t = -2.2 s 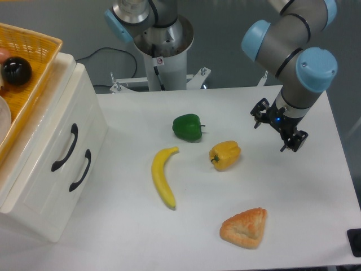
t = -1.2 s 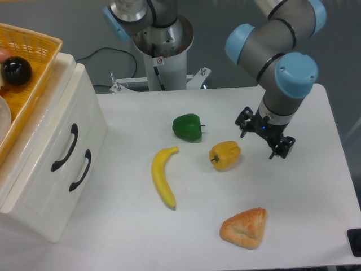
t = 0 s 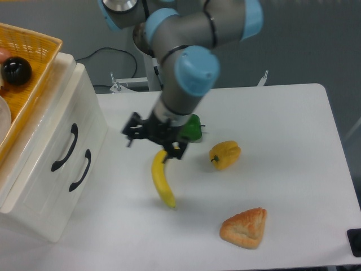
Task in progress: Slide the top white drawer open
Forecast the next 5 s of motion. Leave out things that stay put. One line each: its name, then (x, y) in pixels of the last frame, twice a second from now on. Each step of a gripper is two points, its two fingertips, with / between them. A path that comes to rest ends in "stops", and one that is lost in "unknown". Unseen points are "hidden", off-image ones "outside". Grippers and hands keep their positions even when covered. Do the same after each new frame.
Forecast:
gripper: (161, 159)/(129, 144) (122, 156)/(90, 140) (108, 154)/(76, 137) (101, 155)/(69, 137) (98, 156)/(69, 139) (93, 161)/(64, 146) (91, 162)/(64, 147) (87, 160)/(67, 149) (85, 159)/(68, 149) (81, 157)/(70, 151) (80, 157)/(72, 152)

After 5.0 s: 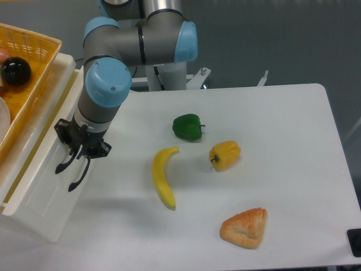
white drawer with black handle: (21, 143) (28, 145) (34, 146) (46, 149) (58, 152) (69, 154) (76, 154) (76, 153) stops
gripper: (80, 157)/(72, 152) (82, 157)/(73, 153) (92, 161)/(84, 156) (110, 165)/(101, 161) (122, 167)/(114, 164) (133, 169)/(126, 165) (143, 169)/(136, 166) (149, 170)/(131, 163) (151, 171)/(129, 161) (163, 171)/(137, 160) (195, 173)/(161, 156)

